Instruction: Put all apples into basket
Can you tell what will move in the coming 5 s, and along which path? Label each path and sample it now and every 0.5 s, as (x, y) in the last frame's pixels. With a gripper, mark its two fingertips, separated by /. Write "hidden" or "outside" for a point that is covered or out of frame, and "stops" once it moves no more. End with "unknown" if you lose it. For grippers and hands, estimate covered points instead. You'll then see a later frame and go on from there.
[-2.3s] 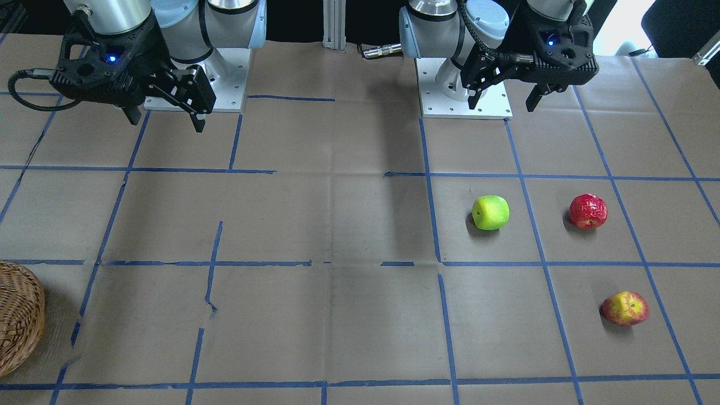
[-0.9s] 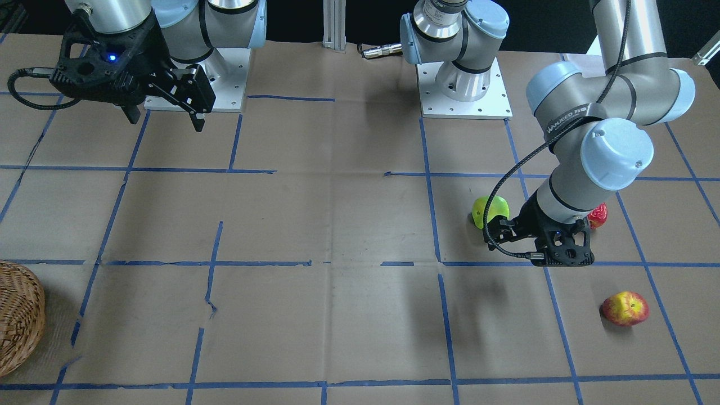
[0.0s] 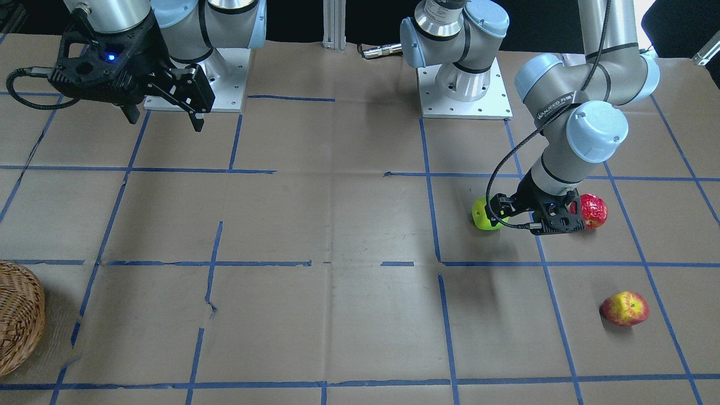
green apple: (491, 213) (491, 213) (491, 213) (491, 213) (492, 213) (436, 232) (381, 251) (332, 268) (326, 269) stops
robot's left gripper: (531, 220)/(492, 223) (524, 212)/(487, 214) (517, 212)/(481, 214) (510, 214)/(476, 216) (504, 212)/(477, 214) (496, 222)/(468, 222) (410, 241)/(378, 235) (347, 271)/(315, 263) (342, 270)/(311, 263) (349, 267)/(306, 258) (459, 231)/(406, 225)

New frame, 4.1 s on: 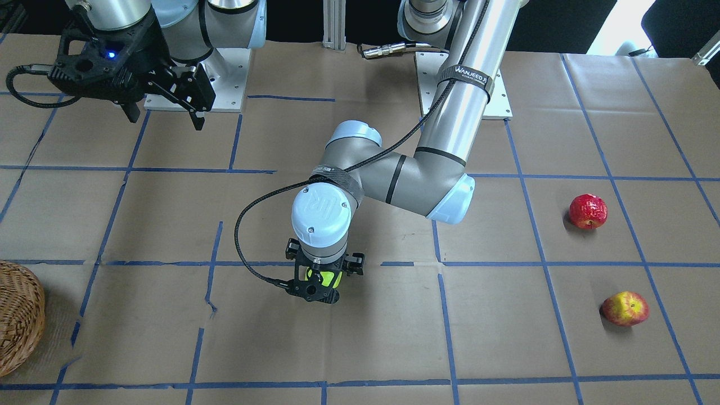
green apple: (324, 269) (324, 269) (324, 269) (324, 269) (324, 269) (324, 269) (324, 269) (311, 270) (224, 279) (136, 288) hidden
red apple: (587, 211) (587, 211) (587, 211) (587, 211) (587, 211) (587, 211) (587, 211) (584, 210) (559, 203) (535, 197) (473, 211)
robot's left gripper: (344, 270)/(309, 262) (365, 260)/(318, 252) (503, 221)/(449, 215) (630, 204)/(577, 193) (655, 200)/(611, 189) (641, 212)/(600, 204) (616, 217)/(579, 208) (606, 218)/(571, 210) (608, 214)/(577, 209) (583, 198)/(549, 194) (475, 203)/(439, 200)
robot's right gripper: (199, 126)/(140, 119) (199, 126)/(140, 119) (199, 126)/(140, 119) (206, 125)/(147, 119) (264, 168)/(211, 163) (323, 222)/(276, 217) (341, 255)/(299, 249) (343, 270)/(304, 264) (326, 274)/(295, 269) (199, 288)/(163, 284) (40, 288)/(1, 288)

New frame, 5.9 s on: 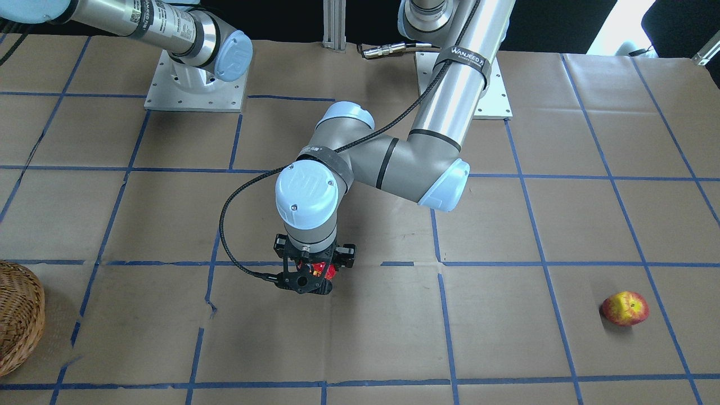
red apple: (318, 264) (320, 264) (322, 264) (323, 264) (323, 264) (323, 264) (323, 264) (323, 264) (305, 267) (244, 276) (182, 285)
robot's left gripper: (335, 265)/(301, 260) (337, 266)/(304, 262) (345, 263)/(302, 258) (428, 249)/(378, 243) (619, 255)/(566, 245) (694, 305)/(643, 291) (684, 343)/(639, 330) (664, 338)/(622, 325) (647, 325)/(609, 313) (640, 312)/(606, 302) (635, 309)/(607, 302)
robot's right gripper: outside outside outside outside (93, 245)/(40, 250) (251, 258)/(200, 256) (333, 261)/(287, 260) (337, 263)/(295, 263) (337, 263)/(297, 264) (328, 268)/(293, 268) (203, 282)/(163, 278)

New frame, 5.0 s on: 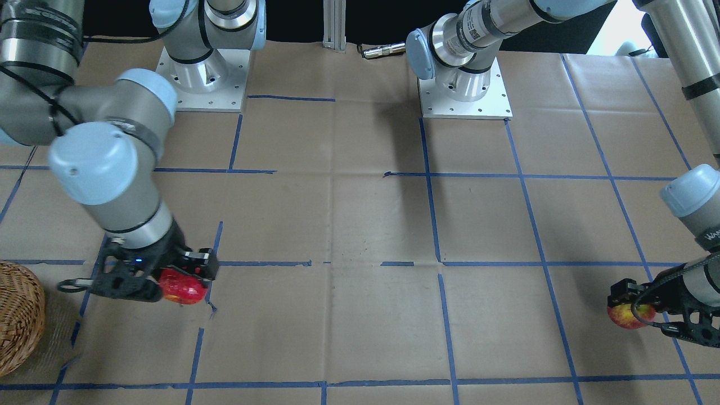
red-yellow apple: (631, 311) (512, 289) (392, 267) (340, 269) (330, 273) (330, 273) (330, 273) (329, 274) (328, 275) (327, 276) (297, 282)
robot's left gripper: (635, 309)/(607, 302) (550, 281)/(518, 272) (402, 258)/(371, 251) (345, 272)/(318, 266) (351, 270)/(311, 261) (386, 244)/(339, 236) (462, 157)/(408, 154) (517, 98)/(462, 99) (517, 102)/(463, 103) (516, 131)/(462, 132) (522, 140)/(469, 142)
robot's right gripper: (203, 282)/(163, 278) (22, 287)/outside outside outside outside outside (79, 270)/(23, 276) (255, 270)/(205, 265) (334, 275)/(289, 266) (347, 272)/(307, 263) (341, 274)/(313, 268)

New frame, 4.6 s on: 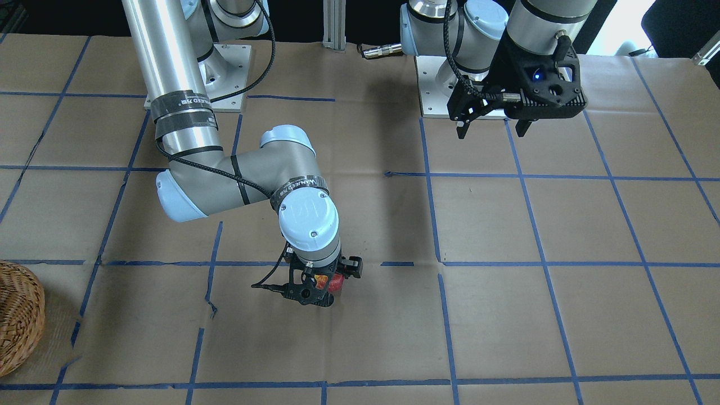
red-yellow apple: (327, 276) (292, 283) (226, 291) (83, 300) (18, 305) (9, 307) stops
robot's right gripper: (347, 272)/(307, 264) (340, 274)/(312, 268) (247, 286)/(217, 279) (91, 293)/(57, 292) (11, 301)/outside (17, 305)/outside (12, 292)/outside (46, 238)/outside (122, 156)/(62, 147) (196, 135)/(138, 125) (210, 131)/(150, 129)

